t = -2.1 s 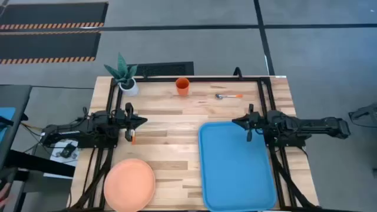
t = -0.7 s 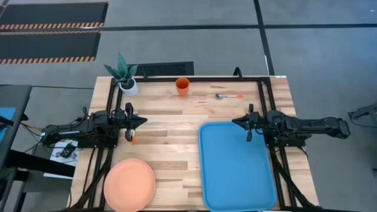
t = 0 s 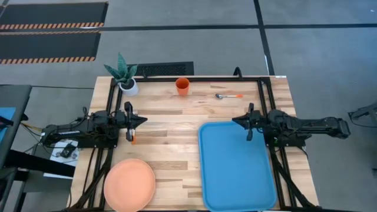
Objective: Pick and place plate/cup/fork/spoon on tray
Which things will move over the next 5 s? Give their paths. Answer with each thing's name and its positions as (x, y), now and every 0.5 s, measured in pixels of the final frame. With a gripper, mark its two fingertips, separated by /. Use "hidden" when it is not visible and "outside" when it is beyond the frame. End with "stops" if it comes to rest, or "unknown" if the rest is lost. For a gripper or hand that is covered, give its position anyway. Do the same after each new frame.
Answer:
blue tray: (236, 165) (236, 165) (236, 165) (236, 165) (236, 165) (236, 164) (226, 161) (214, 158) (209, 145) (203, 138) (201, 139)
robot's right gripper: (232, 119)/(232, 118) (231, 116)/(231, 116) (222, 123)/(222, 123) (218, 124)/(218, 122) (213, 125)/(213, 120) (214, 128)/(214, 123) (214, 125)/(214, 124) (210, 114)/(210, 113) (213, 99)/(214, 98) (228, 101)/(229, 101) (238, 121)/(239, 121)

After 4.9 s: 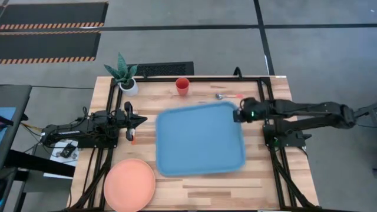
robot's right gripper: (236, 118)/(237, 118) (241, 124)/(242, 124) (238, 122)/(239, 122) (236, 122)/(237, 122) (237, 123)/(238, 123) (236, 123)/(237, 123) (234, 122)/(235, 122) (234, 123)/(235, 123) (232, 124)/(236, 124) (232, 124)/(239, 123) (233, 122)/(239, 121)

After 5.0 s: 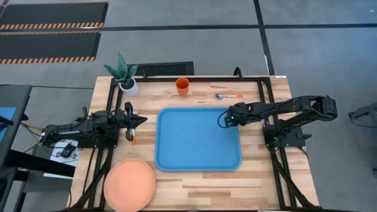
robot's right gripper: (233, 122)/(239, 121) (232, 123)/(234, 123) (230, 123)/(236, 121) (227, 117)/(228, 116) (216, 110)/(216, 110) (220, 101)/(220, 100) (217, 98)/(219, 94) (222, 98)/(224, 93) (226, 99)/(227, 94) (226, 98)/(227, 95) (228, 99)/(228, 98)

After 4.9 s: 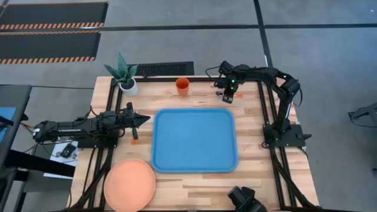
spoon with orange handle: (229, 95) (231, 99) (234, 99) (233, 127) (229, 137) stops
robot's right gripper: (227, 98)/(228, 97) (228, 99)/(228, 99) (232, 100)/(232, 100) (231, 123)/(231, 123) (229, 133)/(229, 133) stops

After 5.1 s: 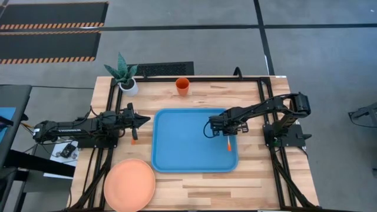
peach round plate: (130, 185) (130, 185) (130, 185) (130, 185) (130, 185) (130, 185) (130, 185) (130, 186) (133, 186) (133, 186) (144, 184)
robot's left gripper: (150, 118)/(150, 118) (150, 118)/(150, 118) (150, 118)/(150, 118) (151, 120)/(151, 120) (152, 123)/(152, 123) (149, 139)/(149, 139) (137, 159)/(137, 162) (134, 159)/(134, 163) (133, 160)/(134, 165) (131, 162)/(131, 164) (134, 166)/(134, 166)
robot's right gripper: (228, 134)/(230, 133) (229, 134)/(231, 134) (225, 132)/(226, 131) (192, 128)/(192, 128) (193, 119)/(193, 119) (193, 120)/(193, 120) stops

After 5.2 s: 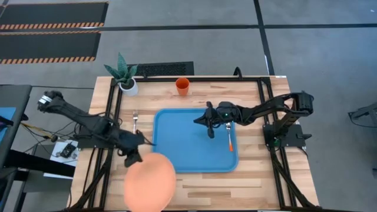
peach round plate: (150, 183) (177, 162) (183, 145) (186, 138) (190, 137) stops
robot's left gripper: (142, 161)/(142, 161) (166, 141)/(166, 141) (174, 126)/(174, 126) (176, 120)/(176, 120) (176, 121)/(176, 121) (174, 121)/(174, 121) (173, 123)/(173, 123) (173, 125)/(173, 125) (173, 124)/(174, 125) (170, 117)/(172, 120) (173, 105)/(173, 105)
robot's right gripper: (194, 122)/(194, 122) (205, 114)/(205, 114) (210, 112)/(210, 112) (210, 112)/(210, 112) (210, 112)/(210, 112) (210, 112)/(210, 112) (210, 112)/(210, 112) (210, 112)/(210, 112) (210, 112)/(210, 112) (210, 112)/(210, 112) (207, 113)/(207, 113)

